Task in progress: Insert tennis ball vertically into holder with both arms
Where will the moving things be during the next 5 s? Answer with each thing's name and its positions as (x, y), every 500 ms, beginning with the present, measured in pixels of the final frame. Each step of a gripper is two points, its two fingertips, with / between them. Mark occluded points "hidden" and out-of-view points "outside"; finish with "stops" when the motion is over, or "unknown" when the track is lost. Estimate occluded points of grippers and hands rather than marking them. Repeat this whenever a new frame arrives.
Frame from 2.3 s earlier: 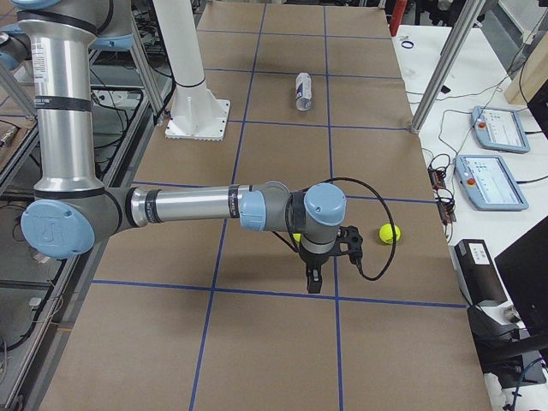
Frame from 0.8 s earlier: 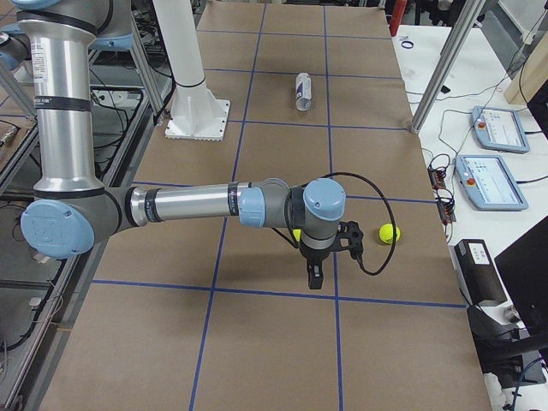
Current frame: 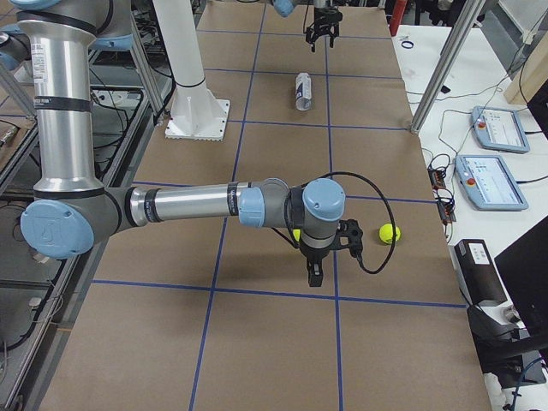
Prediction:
robot's left gripper: (329, 48)/(312, 53) (321, 79)/(302, 83) (320, 89)/(301, 92) (315, 94)/(297, 97) (311, 98)/(293, 101) (312, 100)/(294, 103) (313, 102)/(295, 105) (312, 103)/(294, 106) (312, 104)/(296, 106) (315, 99)/(300, 102) (322, 85)/(306, 92)

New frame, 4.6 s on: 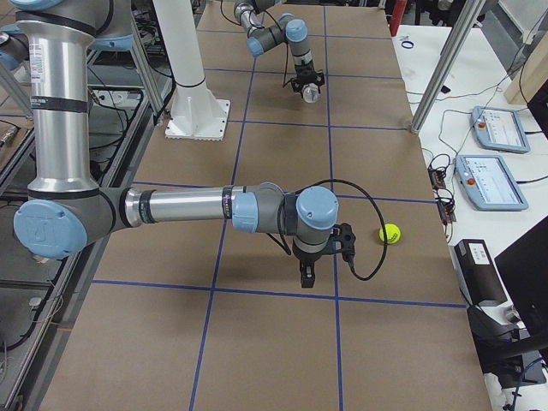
robot's left gripper: (317, 95)/(302, 99) (324, 82)/(309, 90) (329, 66)/(315, 73) (325, 61)/(311, 66) (327, 69)/(313, 74) (325, 75)/(311, 79) (324, 75)/(310, 80) (325, 75)/(309, 80) (326, 68)/(309, 72) (330, 51)/(314, 56) (329, 45)/(316, 50)
robot's right gripper: (303, 250)/(305, 281) (304, 248)/(306, 279) (304, 247)/(307, 277) (305, 246)/(308, 276) (305, 243)/(308, 273) (305, 243)/(308, 273) (305, 243)/(308, 273) (305, 244)/(308, 274) (305, 244)/(307, 274) (308, 239)/(311, 269) (314, 224)/(313, 253)

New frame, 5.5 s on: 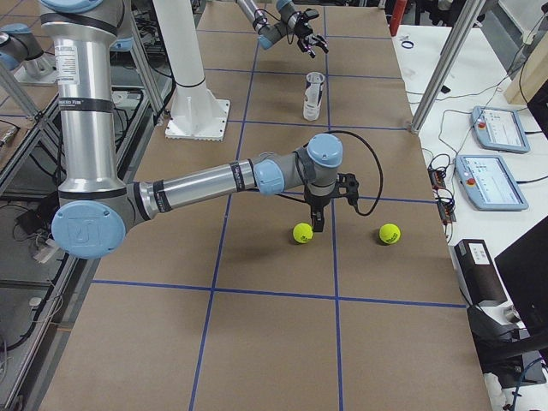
yellow tennis ball: (302, 233) (302, 233) (302, 233) (302, 233) (307, 227) (316, 213) (326, 199) (333, 183) (335, 164) (336, 149) (334, 137)
robot's left gripper: (326, 54)/(313, 58) (325, 57)/(313, 61) (325, 58)/(314, 63) (325, 58)/(313, 63) (325, 58)/(314, 63) (326, 59)/(314, 64) (320, 69)/(308, 74) (309, 83)/(296, 87) (311, 92)/(297, 97) (313, 96)/(299, 102) (314, 97)/(300, 104)
robot's right gripper: (313, 205)/(316, 230) (307, 206)/(313, 228) (305, 214)/(312, 235) (302, 220)/(310, 240) (305, 222)/(311, 237) (310, 217)/(315, 229) (327, 197)/(332, 210) (342, 170)/(347, 184) (344, 156)/(349, 170) (342, 138)/(346, 152) (341, 131)/(344, 144)

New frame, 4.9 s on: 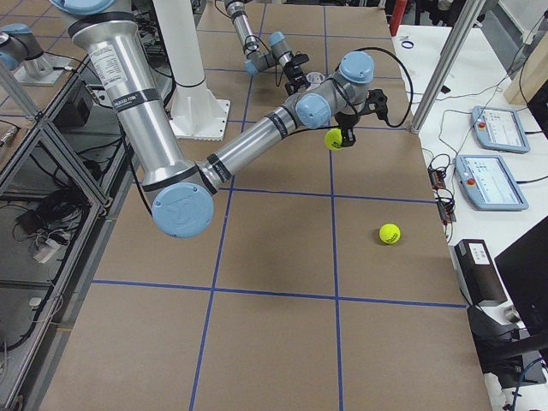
yellow tennis ball: (335, 140) (331, 126) (327, 112) (323, 99) (320, 86) (318, 74) (316, 66) (317, 68) (315, 82) (313, 102) (312, 114)
robot's left gripper: (314, 97)/(300, 103) (318, 101)/(304, 109) (318, 102)/(305, 110) stops
robot's right gripper: (341, 132)/(344, 146) (339, 125)/(342, 139) (336, 114)/(338, 127) (330, 93)/(332, 106) (325, 70)/(326, 82) (323, 60)/(323, 71) (323, 61)/(323, 72) (324, 64)/(324, 75) (324, 63)/(324, 74) (323, 59)/(323, 77) (336, 76)/(338, 94)

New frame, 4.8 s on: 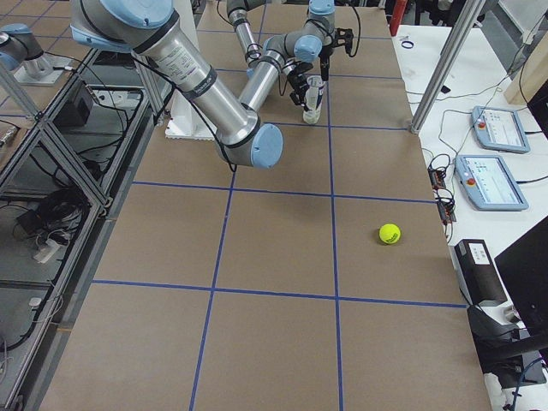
yellow tennis ball: (390, 233) (390, 233) (390, 233) (390, 233) (390, 233) (389, 233) (388, 232) (387, 232) (395, 204) (403, 173) (380, 120)
robot's right gripper: (326, 63)/(326, 81) (355, 98)/(361, 116) (377, 133)/(387, 151) (392, 168)/(405, 185) (396, 202)/(410, 219) (389, 218)/(403, 234) (384, 225)/(398, 240) (384, 228)/(396, 242) (394, 221)/(404, 232) (402, 168)/(410, 182) (380, 98)/(382, 112)

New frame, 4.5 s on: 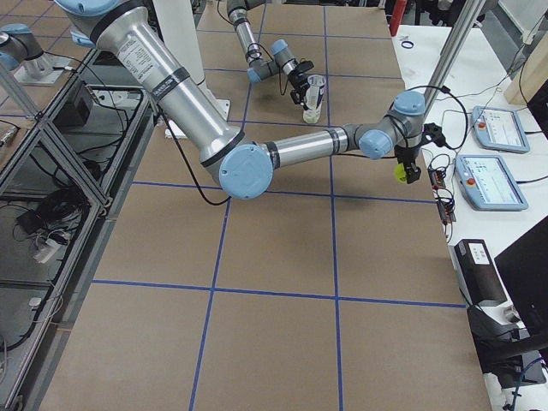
yellow tennis ball: (403, 172) (380, 120) (357, 67) (343, 59) (332, 61) (321, 68) (317, 70) (315, 82) (314, 98) stops
robot's right gripper: (402, 168)/(410, 181) (380, 98)/(381, 111) (356, 58)/(355, 71) (349, 56)/(347, 68) (331, 61)/(329, 72) (321, 68)/(319, 79) (317, 70)/(315, 81) (316, 70)/(314, 84) stops

